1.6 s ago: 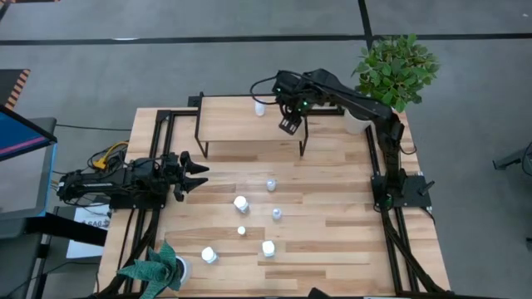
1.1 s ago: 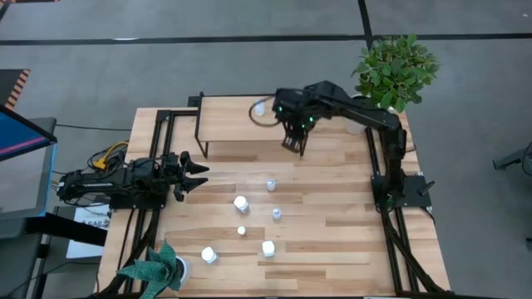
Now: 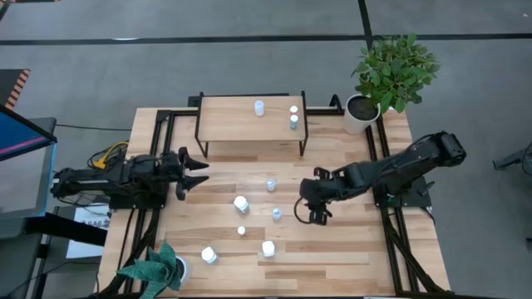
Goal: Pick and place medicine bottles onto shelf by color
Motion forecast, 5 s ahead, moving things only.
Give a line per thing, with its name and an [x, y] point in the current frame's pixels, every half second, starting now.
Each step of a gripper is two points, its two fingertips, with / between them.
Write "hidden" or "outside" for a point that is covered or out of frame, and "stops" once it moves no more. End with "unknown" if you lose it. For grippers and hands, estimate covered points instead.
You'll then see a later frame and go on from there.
large white medicine bottle: [242, 204] [242, 204] [242, 204] [242, 204] [242, 205] [244, 206] [244, 205] [248, 199] [246, 167] [231, 119] [229, 105]
robot's left gripper: [210, 166]/[210, 177] [228, 173]/[227, 185] [241, 189]/[235, 200] [240, 194]/[234, 204] [245, 196]/[239, 207] [247, 199]/[241, 210] [247, 199]/[242, 209] [249, 193]/[247, 200] [245, 160]/[244, 168] [227, 107]/[229, 116] [228, 100]/[230, 107]

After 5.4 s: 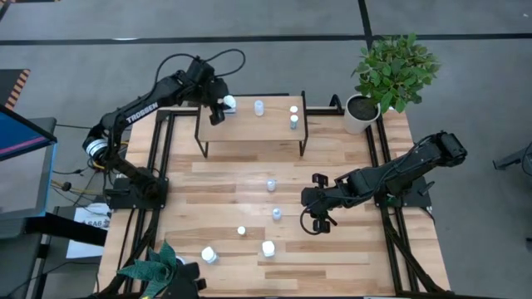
robot's left gripper: [227, 99]/[229, 107] [225, 96]/[228, 107] [232, 88]/[235, 101] [230, 139]/[229, 152] [223, 178]/[220, 192] [219, 212]/[215, 226] [215, 238]/[205, 252] [215, 249]/[205, 260] [215, 250]/[205, 261] [216, 249]/[206, 260] [220, 243]/[214, 250]
robot's right gripper: [305, 212]/[305, 204] [305, 212]/[305, 204] [305, 212]/[305, 204] [309, 216]/[309, 207] [312, 225]/[313, 217] [314, 231]/[315, 222] [312, 235]/[313, 226] stops

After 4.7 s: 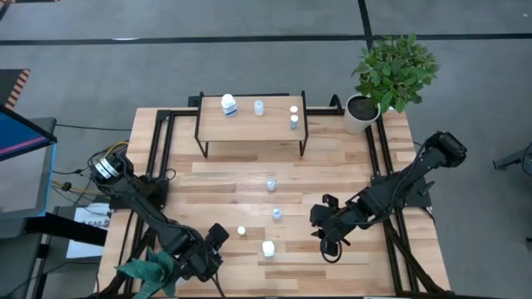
large white medicine bottle: hidden hidden [229, 147] [228, 132] [227, 116] stops
robot's left gripper: [218, 250]/[210, 259] [224, 223]/[219, 231] [226, 154]/[224, 164] [226, 117]/[226, 126] [226, 111]/[226, 119] [227, 105]/[228, 117] [230, 103]/[231, 116] [228, 145]/[227, 158] [227, 181]/[221, 195] [226, 214]/[220, 226] [235, 222]/[231, 234]
robot's right gripper: [312, 235]/[312, 227] [312, 235]/[312, 226] [312, 235]/[312, 226] [311, 232]/[312, 224] [311, 231]/[311, 222] [311, 231]/[311, 222] [310, 231]/[311, 222] [305, 225]/[306, 216] [301, 214]/[303, 206] [304, 217]/[306, 209] [309, 227]/[310, 219]

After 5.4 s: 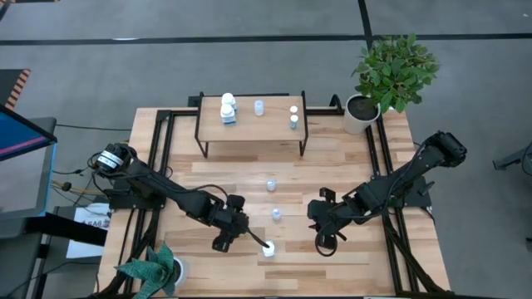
robot's left gripper: [244, 222]/[239, 235] [245, 225]/[241, 238] [245, 225]/[240, 237] [244, 228]/[242, 234] [254, 222]/[251, 227] [259, 221]/[256, 226] [258, 220]/[255, 225] [262, 218]/[259, 224] stops
robot's right gripper: [309, 228]/[310, 219] [309, 227]/[310, 219] [309, 227]/[310, 219] [309, 227]/[310, 219] [306, 224]/[307, 216] [279, 227]/[279, 217] [263, 228]/[262, 213] [261, 231]/[259, 216] [261, 230]/[260, 216] stops

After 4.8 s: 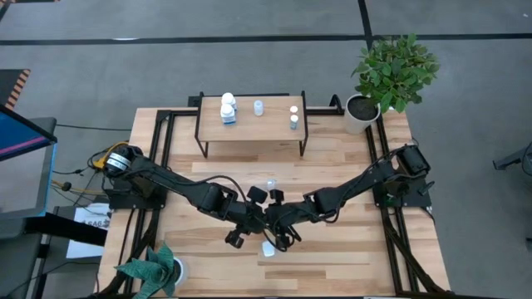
small white-capped medicine bottle: hidden hidden [260, 206] [273, 179] [286, 148] [289, 140] [291, 133] stops
robot's left gripper: [263, 219]/[260, 224] [263, 217]/[259, 226] [242, 207]/[238, 219] [230, 203]/[225, 215] [224, 200]/[218, 212] stops
robot's right gripper: [260, 227]/[259, 219] [260, 225]/[260, 221] [260, 220]/[260, 215] [269, 182]/[270, 178] [292, 149]/[295, 146] [288, 140]/[291, 138] [288, 133]/[292, 131] stops

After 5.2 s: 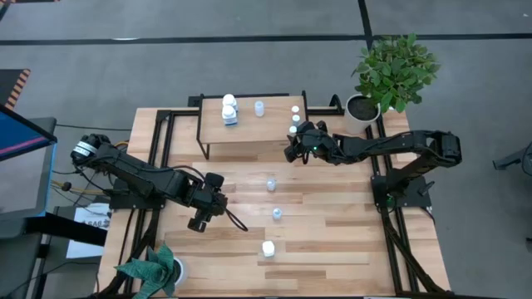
robot's right gripper: [288, 134]/[295, 129] [289, 133]/[295, 129] [288, 134]/[296, 128] [287, 134]/[296, 128] [290, 135]/[299, 128] [293, 133]/[301, 126] [294, 133]/[303, 126] [296, 130]/[305, 123] [298, 153]/[304, 146] [296, 142]/[298, 140] [297, 137]/[300, 136]

